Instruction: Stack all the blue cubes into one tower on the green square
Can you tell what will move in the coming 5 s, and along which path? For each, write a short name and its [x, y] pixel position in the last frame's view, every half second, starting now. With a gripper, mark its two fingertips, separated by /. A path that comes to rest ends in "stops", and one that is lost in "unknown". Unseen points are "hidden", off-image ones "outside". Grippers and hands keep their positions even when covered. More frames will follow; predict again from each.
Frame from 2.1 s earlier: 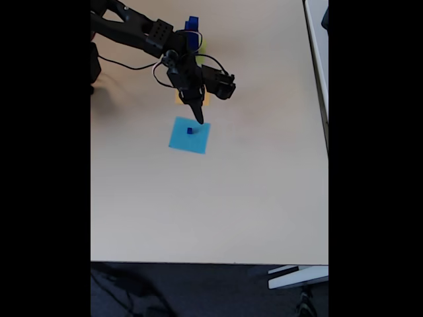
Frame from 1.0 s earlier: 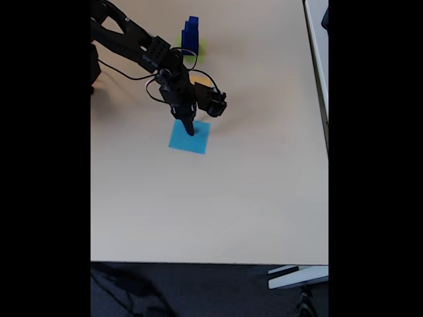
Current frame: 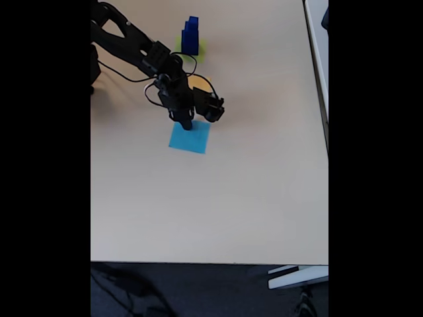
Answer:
smallest blue cube: [190, 126] [189, 89] [188, 53] [188, 22] [191, 18] [194, 14] stops
gripper: [191, 124]/[191, 125] [195, 96]/[195, 98] [191, 40]/[191, 41] [190, 23]/[190, 24] [196, 18]/[196, 20] [199, 9]/[199, 11] [197, 13]/[197, 14] [195, 12]/[195, 13] [195, 14]/[195, 16] stops

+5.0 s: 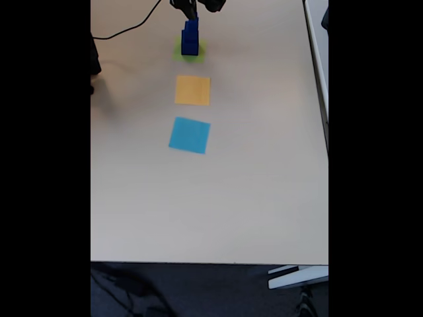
gripper: [196, 16]/[196, 18] [197, 14]/[197, 16] [196, 16]/[196, 18] [196, 17]/[196, 21] [205, 11]/[205, 15] [211, 2]/[211, 2] [217, 12]/[217, 12] [213, 11]/[213, 11] [197, 9]/[197, 9] [191, 19]/[191, 19] [191, 2]/[191, 2]

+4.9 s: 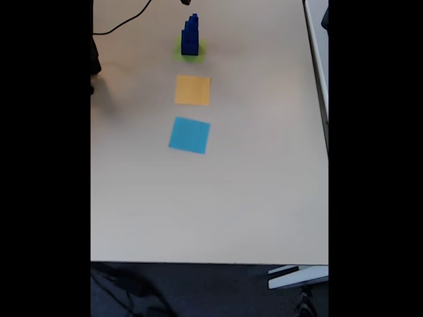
gripper: [190, 5]/[190, 5] outside outside outside outside outside [216, 5]/[216, 5] [213, 14]/[213, 14] [211, 17]/[211, 17] [209, 20]/[209, 20] [208, 21]/[208, 21]

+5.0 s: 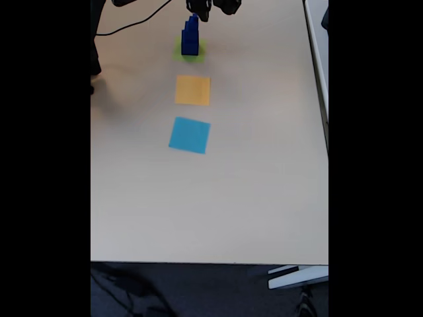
gripper: [208, 21]/[208, 21] [207, 22]/[207, 22] [205, 22]/[205, 22] [205, 23]/[205, 23] [204, 22]/[204, 22] [203, 22]/[203, 22] [202, 22]/[202, 22] [209, 24]/[209, 24] [228, 17]/[228, 17] [225, 26]/[225, 26] [210, 2]/[210, 2]

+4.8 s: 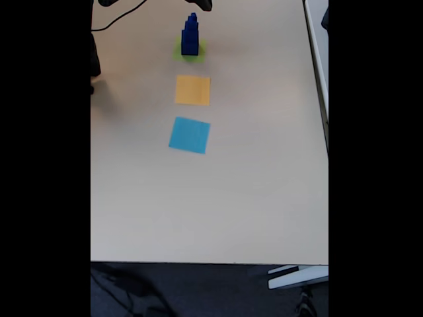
gripper: [212, 10]/[212, 10] outside outside outside [195, 0]/[195, 0] [191, 1]/[191, 1] [193, 2]/[193, 2] [196, 0]/[196, 0] [196, 3]/[196, 3] [197, 6]/[197, 6] [198, 9]/[198, 9]

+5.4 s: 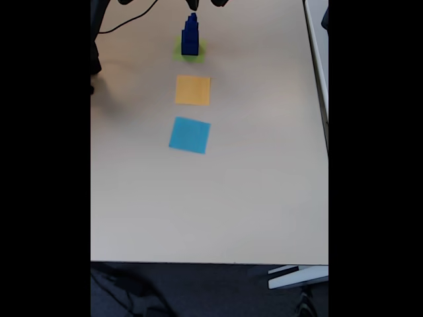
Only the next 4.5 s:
gripper: [198, 10]/[198, 10] [198, 10]/[198, 10] [198, 10]/[198, 10] [197, 11]/[197, 11] [198, 11]/[198, 11] [198, 12]/[198, 12] [198, 12]/[198, 12] [198, 14]/[198, 14] [201, 8]/[201, 8] [213, 5]/[213, 5]

